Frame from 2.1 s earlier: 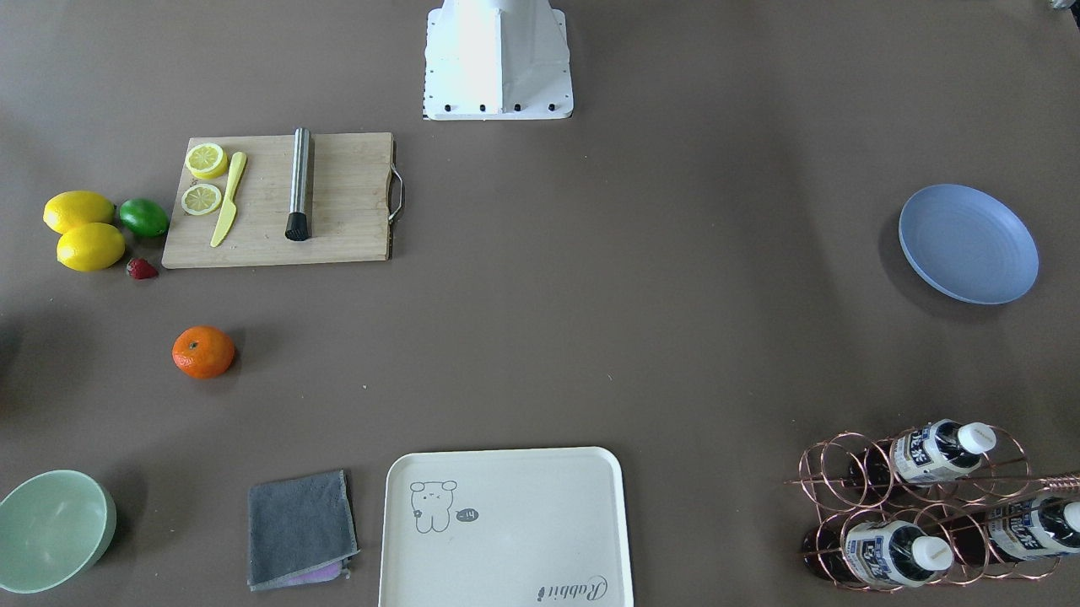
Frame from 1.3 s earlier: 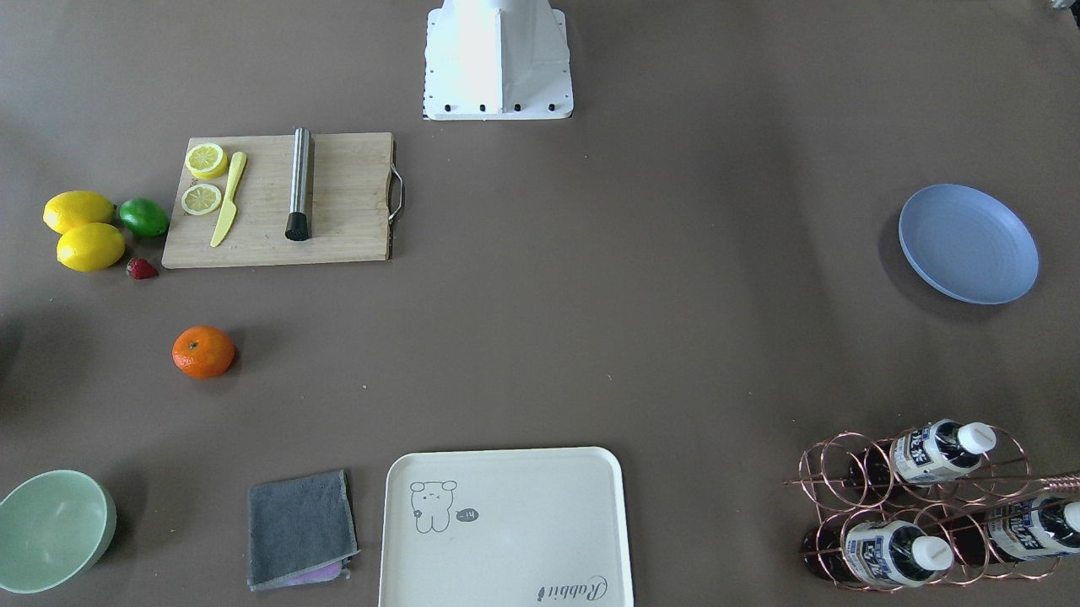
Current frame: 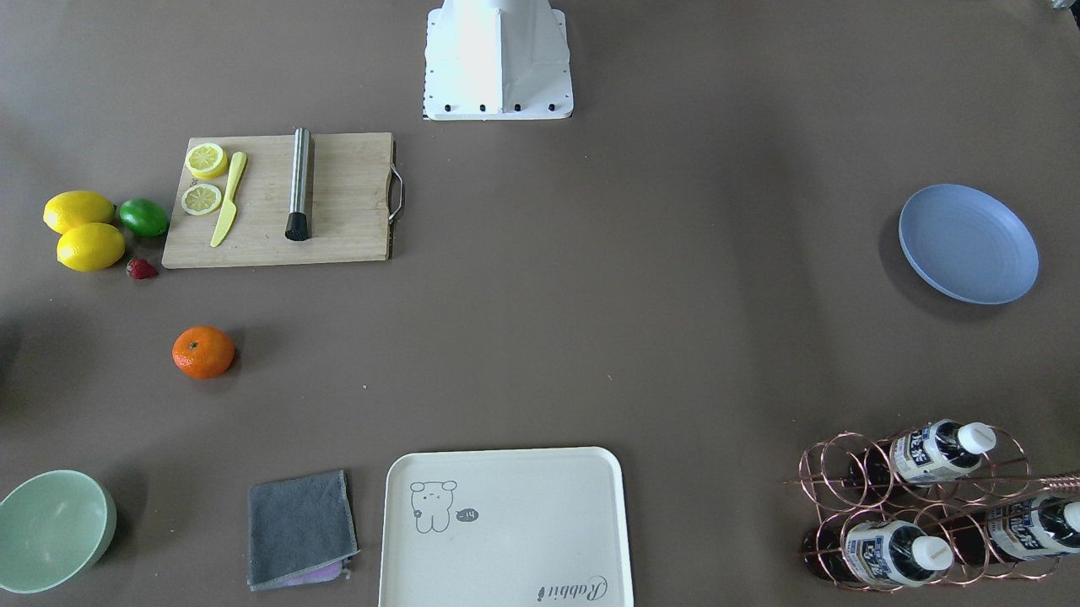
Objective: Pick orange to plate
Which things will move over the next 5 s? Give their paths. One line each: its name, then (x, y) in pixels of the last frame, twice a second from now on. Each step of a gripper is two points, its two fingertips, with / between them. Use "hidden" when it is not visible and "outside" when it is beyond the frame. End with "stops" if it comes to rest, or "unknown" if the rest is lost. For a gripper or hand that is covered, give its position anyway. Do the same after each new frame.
blue plate: (967, 244) (967, 244) (967, 244) (967, 244) (967, 244) (967, 244) (957, 237) (918, 236) (808, 249) (675, 267) (541, 284)
left gripper: outside outside outside (82, 264)/(6, 279) (92, 266)/(15, 281) (101, 268)/(23, 283) stops
right gripper: outside outside outside (1057, 238)/(1073, 252) (1034, 240)/(1059, 253) (1011, 241)/(1045, 255) (1003, 243)/(1008, 249) (976, 240)/(981, 247) (867, 241)/(875, 254) (731, 244)/(742, 265) (595, 247)/(609, 276)

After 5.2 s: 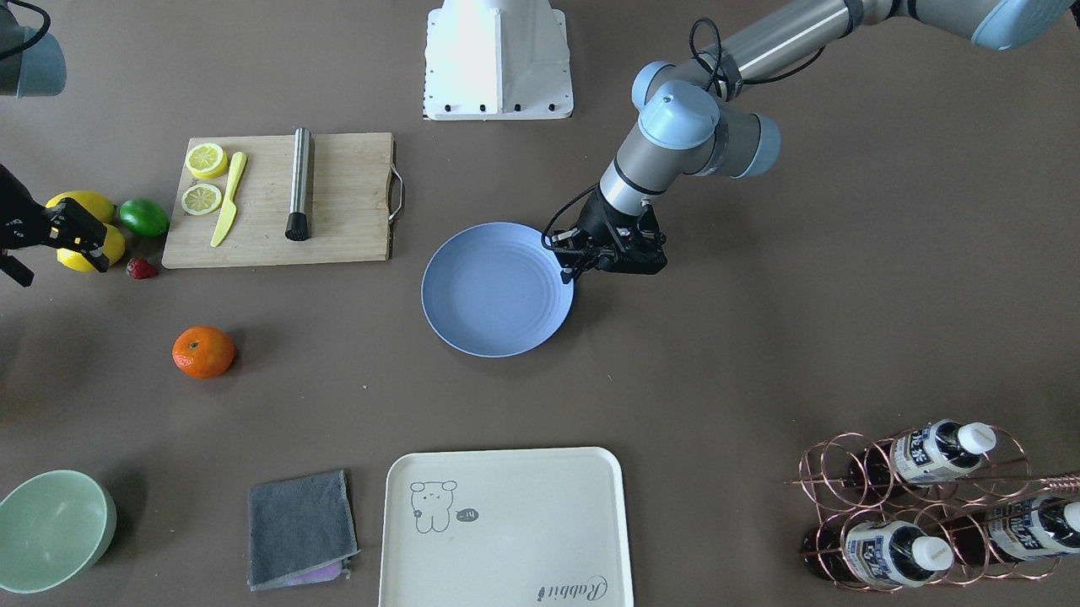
orange: (204, 352) (204, 352) (204, 352) (204, 352) (204, 352) (204, 352) (212, 352) (307, 329) (418, 301) (491, 283) (494, 284)
left gripper: (105, 270)/(29, 285) (142, 296)/(65, 309) (180, 322)/(101, 333) (207, 338)/(129, 349) (222, 344)/(148, 356) (238, 349)/(167, 362) (245, 349)/(182, 363) (342, 325)/(279, 338) (454, 298)/(389, 310) (523, 281)/(456, 292) (512, 286)/(444, 293)
right gripper: (550, 248)/(565, 280) (708, 253)/(741, 279) (866, 257)/(917, 279) (971, 253)/(1022, 271) (1020, 239)/(1050, 256) (1069, 225)/(1078, 241) stops

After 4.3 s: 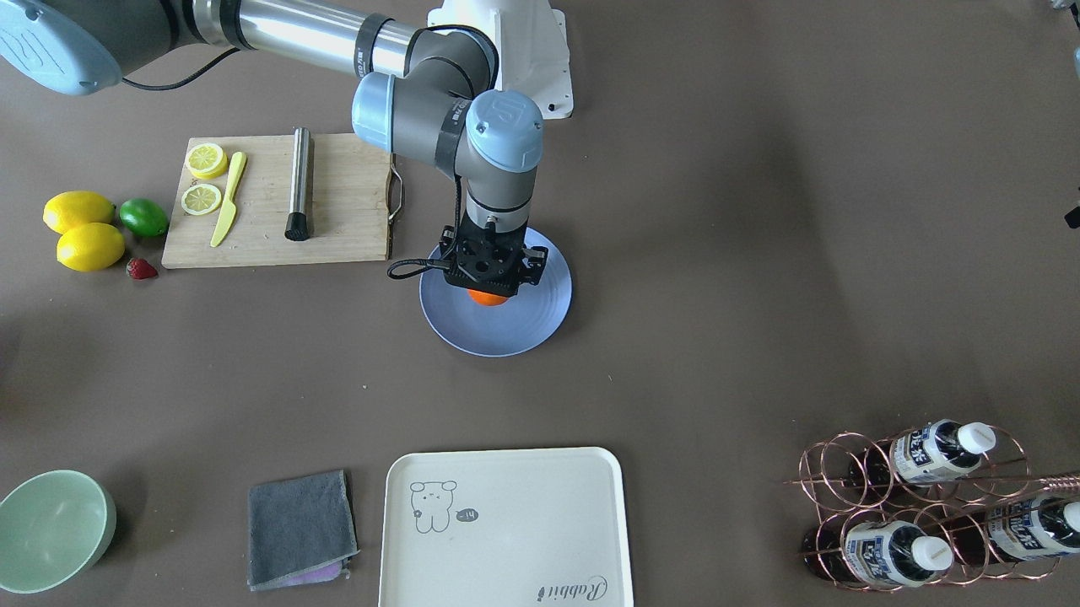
left gripper: (526, 280)/(461, 292) (515, 284)/(448, 293) (504, 289)/(435, 294) (493, 293)/(423, 295) (327, 320)/(250, 330) outside outside outside outside outside outside

